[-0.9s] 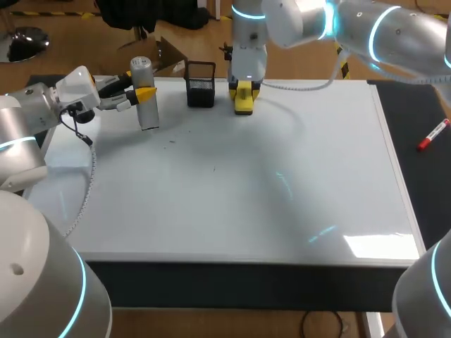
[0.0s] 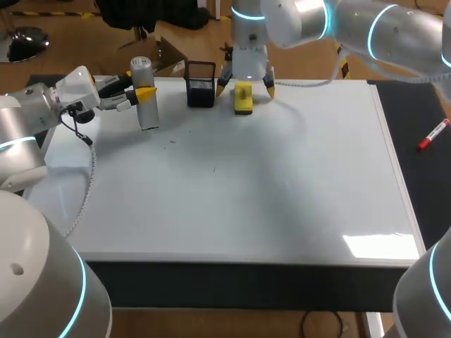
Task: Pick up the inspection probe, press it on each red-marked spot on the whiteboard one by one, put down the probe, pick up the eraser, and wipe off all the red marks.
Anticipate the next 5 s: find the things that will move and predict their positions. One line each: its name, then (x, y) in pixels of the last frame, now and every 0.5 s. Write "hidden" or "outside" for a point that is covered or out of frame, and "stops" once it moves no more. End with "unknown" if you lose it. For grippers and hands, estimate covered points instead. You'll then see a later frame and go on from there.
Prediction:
gray cylindrical inspection probe: (145, 94) (145, 94) (145, 94) (145, 94) (145, 94) (145, 94) (146, 94) (155, 83) (170, 61) (179, 48) (188, 36)
robot's left gripper: (145, 80) (145, 80) (145, 80) (145, 80) (145, 80) (145, 80) (144, 81) (154, 69) (172, 40) (178, 19) (189, 21)
robot's right gripper: (246, 96) (253, 87) (275, 65) (297, 50) (307, 42) (316, 45) stops

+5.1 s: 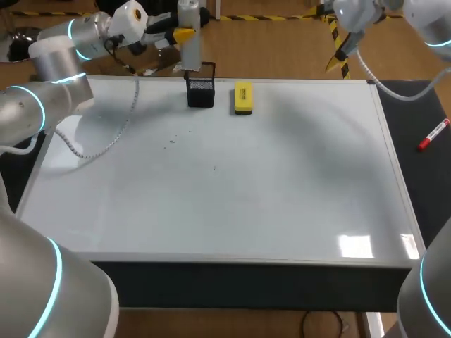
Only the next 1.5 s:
gray cylindrical inspection probe: (190, 33) (200, 41) (202, 52) (203, 64)
robot's left gripper: (191, 21) (203, 29) (205, 39) (206, 52)

